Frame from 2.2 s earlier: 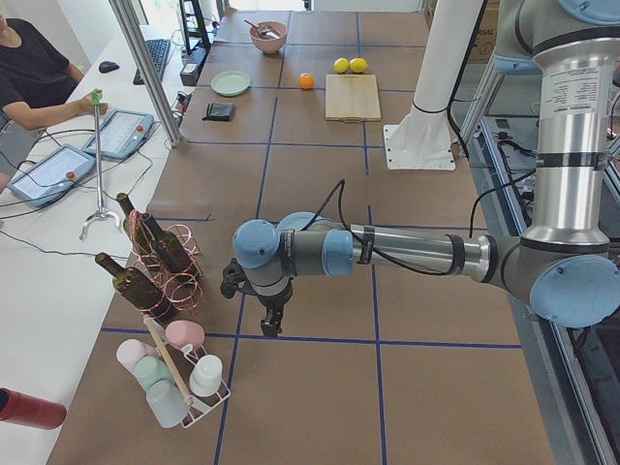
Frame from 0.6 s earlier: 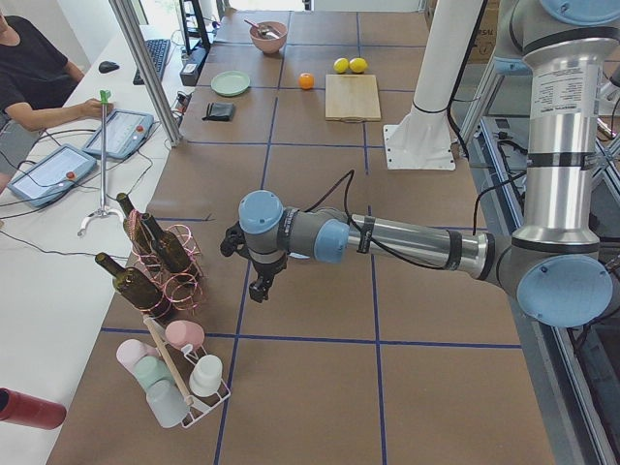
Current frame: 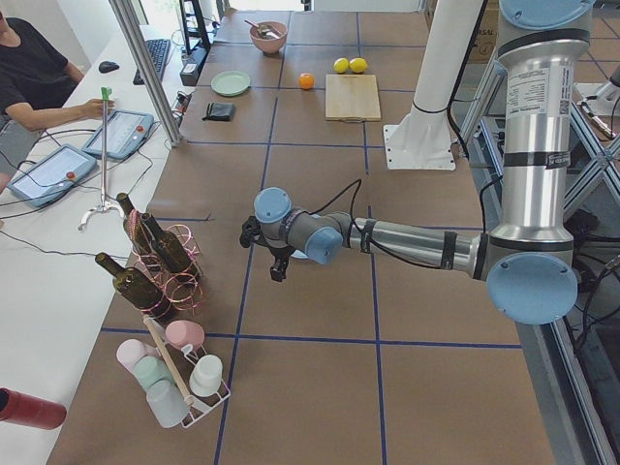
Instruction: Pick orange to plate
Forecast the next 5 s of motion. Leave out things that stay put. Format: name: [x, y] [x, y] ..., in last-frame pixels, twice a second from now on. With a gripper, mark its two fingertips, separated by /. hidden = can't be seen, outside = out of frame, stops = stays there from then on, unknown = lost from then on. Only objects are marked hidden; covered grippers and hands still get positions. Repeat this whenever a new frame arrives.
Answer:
light blue plate: [304, 235] [304, 235] [304, 235] [304, 235] [305, 233] [306, 227] [307, 205] [306, 174] [305, 142] stops
robot's left gripper: [281, 277]/[292, 251] [293, 270]/[300, 245] [298, 270]/[303, 246] [298, 268]/[304, 246] [299, 263]/[304, 246] [302, 250]/[303, 249] [294, 197]/[294, 196] [305, 156]/[305, 155] [308, 153]/[308, 153] [309, 150]/[307, 139] [305, 143]/[303, 130]
robot's right gripper: [307, 12]/[304, 6] [308, 15]/[304, 9] [308, 17]/[305, 11] [309, 18]/[305, 12] [309, 18]/[305, 12] [308, 18]/[304, 12] [308, 18]/[304, 12] [309, 19]/[304, 13] [309, 20]/[304, 14] [308, 27]/[301, 21] [305, 45]/[300, 38]

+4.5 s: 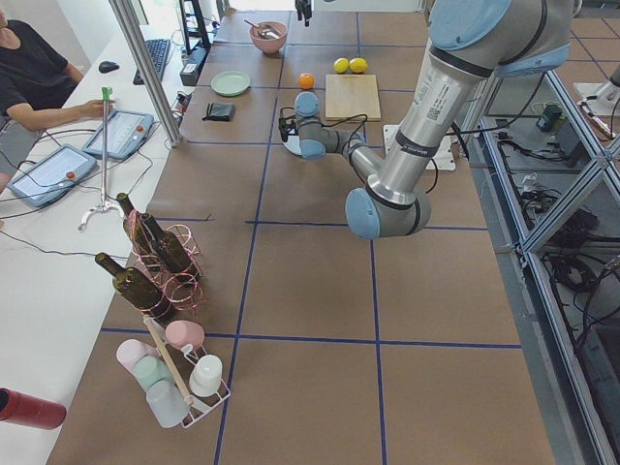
robot's left gripper: [309, 151]/[308, 140] [305, 143]/[303, 130] [303, 141]/[301, 128] [303, 143]/[301, 130] [303, 144]/[301, 131] [303, 144]/[300, 131] [303, 145]/[301, 131] [303, 144]/[301, 130] [305, 142]/[303, 128] [303, 148]/[300, 133] [301, 152]/[298, 137]
robot's right gripper: [308, 26]/[301, 21] [305, 44]/[300, 37] [309, 64]/[306, 56] [310, 79]/[309, 70] [308, 83]/[307, 73] [308, 85]/[307, 75] [306, 89]/[305, 79] [305, 85]/[304, 77] [306, 97]/[307, 90] [308, 132]/[312, 123] [305, 143]/[310, 133]

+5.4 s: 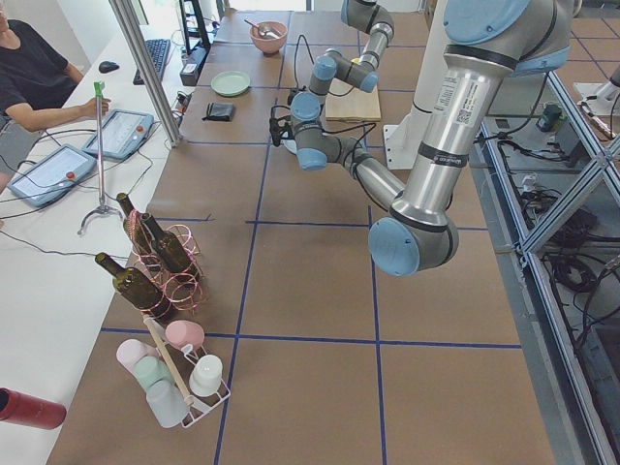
robot's left gripper: [301, 152]/[298, 137] [301, 153]/[298, 137] [301, 153]/[298, 137] [298, 175]/[298, 158] [277, 231]/[287, 206] [253, 292]/[269, 264] [270, 312]/[280, 278] [277, 310]/[287, 276] [283, 311]/[292, 277] [284, 312]/[293, 278] [273, 306]/[284, 273]
robot's right gripper: [300, 141]/[305, 131] [301, 143]/[306, 132] [298, 133]/[304, 122] [296, 90]/[301, 82] [288, 40]/[290, 32] [294, 16]/[292, 8] [296, 8]/[293, 2] [296, 8]/[294, 1] [296, 10]/[294, 2] stops

